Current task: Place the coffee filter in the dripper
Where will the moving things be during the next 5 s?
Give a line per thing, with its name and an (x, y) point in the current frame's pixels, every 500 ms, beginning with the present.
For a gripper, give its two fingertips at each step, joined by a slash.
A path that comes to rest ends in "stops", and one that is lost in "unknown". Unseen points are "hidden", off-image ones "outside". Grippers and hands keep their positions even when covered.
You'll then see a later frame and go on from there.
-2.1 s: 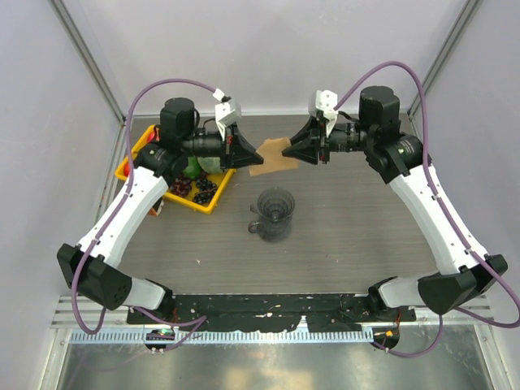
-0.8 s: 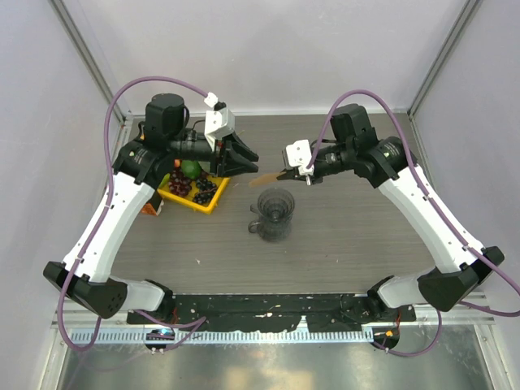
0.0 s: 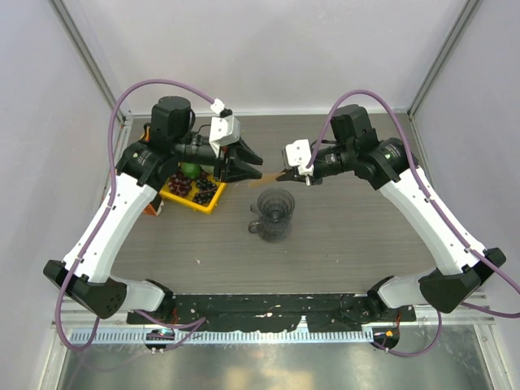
brown paper coffee filter: (267, 179) (265, 182) (266, 183) (266, 183) (266, 183) (264, 181) (263, 179) (264, 178) (264, 172) (263, 163) (263, 161)
robot's left gripper: (263, 163)/(263, 175) (263, 169)/(263, 181) (263, 171)/(263, 178) (263, 171)/(263, 178) (264, 171)/(263, 178) (265, 170)/(265, 178) (265, 168)/(265, 178) (265, 170)/(265, 179) (265, 175)/(265, 175) (264, 160)/(264, 160) (264, 156)/(265, 165)

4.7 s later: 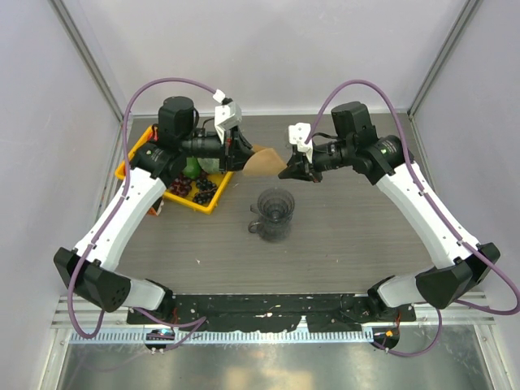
brown paper coffee filter: (263, 162) (263, 160) (265, 155) (264, 146) (263, 135) (261, 125) (260, 129) (260, 134) (260, 138) (258, 141) (258, 134)
robot's left gripper: (264, 159)/(265, 162) (268, 158)/(268, 166) (274, 165)/(274, 165) (274, 142)/(274, 142) (271, 136)/(271, 136) (269, 138)/(269, 138) (268, 138)/(269, 138) (266, 138)/(269, 140) (263, 136)/(267, 143) (263, 142)/(263, 143) (261, 138)/(261, 138)
robot's right gripper: (279, 176)/(279, 175) (278, 175)/(278, 174) (276, 175)/(275, 169) (280, 171)/(286, 138) (275, 150)/(285, 116) (270, 142)/(276, 115) (271, 140)/(275, 124) (272, 142)/(274, 129) (272, 148)/(273, 137) (271, 152)/(272, 139) (272, 160)/(276, 125)

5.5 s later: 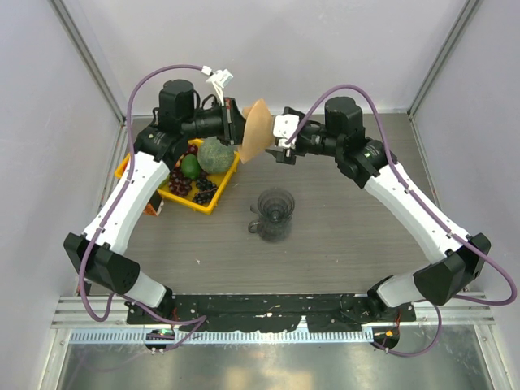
brown paper coffee filter: (258, 131) (257, 131) (258, 131) (260, 130) (261, 133) (262, 152) (261, 167) (260, 166) (261, 149) (264, 143) (265, 141)
robot's left gripper: (262, 134)/(262, 134) (259, 133)/(260, 133) (255, 136)/(260, 138) (253, 137)/(259, 142) (228, 128)/(241, 150) (230, 127)/(240, 155) (251, 144)/(256, 169) (259, 160)/(259, 160) (260, 145)/(260, 145) stops
robot's right gripper: (267, 149)/(271, 122) (268, 140)/(271, 126) (270, 138)/(271, 133) (271, 141)/(271, 140) (273, 146)/(273, 145) (274, 162)/(274, 161) (274, 173)/(274, 172) (275, 171)/(273, 163) (273, 171)/(275, 136) (267, 155)/(270, 130) (268, 155)/(270, 136)

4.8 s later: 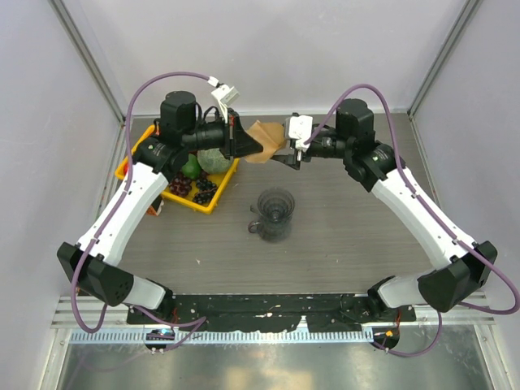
brown paper coffee filter: (265, 141) (266, 142) (268, 142) (268, 143) (267, 145) (267, 147) (266, 147) (265, 144) (263, 136) (262, 130) (263, 130)
robot's left gripper: (262, 146)/(262, 146) (262, 146)/(263, 147) (237, 127)/(249, 144) (238, 141)/(244, 176) (255, 148)/(258, 168) (256, 160)/(256, 160) (256, 160)/(256, 161) (255, 160)/(255, 160) (255, 149)/(255, 149) (256, 146)/(256, 146) (256, 145)/(256, 145)
robot's right gripper: (268, 157)/(270, 132) (269, 152)/(270, 141) (272, 149)/(272, 146) (269, 152)/(269, 150) (266, 161)/(266, 158) (270, 160)/(269, 145) (275, 150)/(275, 143) (277, 149)/(277, 140) (276, 155)/(278, 130) (276, 152)/(276, 135) (275, 148)/(275, 145)

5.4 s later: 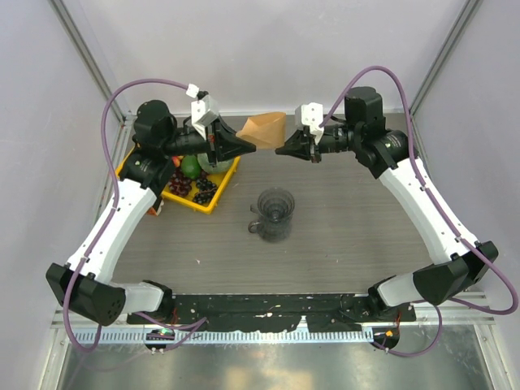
brown paper coffee filter: (263, 131) (262, 132) (261, 133) (260, 138) (258, 146) (257, 147) (260, 138) (261, 132) (262, 132) (263, 133) (264, 136)
robot's left gripper: (255, 145)/(255, 145) (254, 147)/(254, 147) (254, 147)/(254, 148) (227, 140)/(235, 163) (234, 135)/(240, 151) (247, 141)/(250, 147) (253, 136)/(253, 136) (254, 130)/(254, 130) (254, 130)/(254, 130) (254, 130)/(254, 130) (235, 119)/(244, 133)
robot's right gripper: (277, 151)/(277, 149) (277, 159)/(278, 134) (273, 144)/(273, 143) (276, 149)/(276, 149) (273, 154)/(273, 154) (272, 156)/(272, 155) (271, 159)/(274, 125) (263, 153)/(270, 117) (264, 146)/(269, 119) (267, 141)/(270, 124) (275, 134)/(275, 132)

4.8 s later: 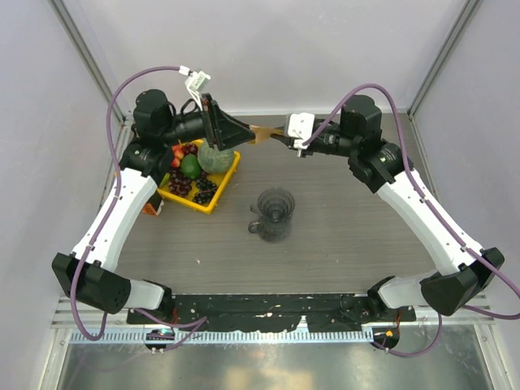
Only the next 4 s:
brown paper coffee filter: (264, 133) (265, 139) (267, 142) (268, 144) (271, 144) (269, 134) (265, 116) (265, 117) (268, 123)
robot's left gripper: (248, 127)/(254, 133) (237, 132)/(246, 163) (253, 137)/(261, 168) (259, 145)/(263, 157) (257, 151)/(257, 151) (249, 134)/(249, 134) (251, 128)/(251, 128) (252, 130)/(252, 130) (254, 134)/(254, 135)
robot's right gripper: (272, 135)/(273, 130) (273, 140)/(273, 139) (269, 148)/(269, 147) (269, 148)/(269, 147) (271, 152)/(272, 140) (276, 152)/(283, 117) (274, 129)/(277, 113) (274, 142)/(278, 109) (274, 129)/(274, 126)

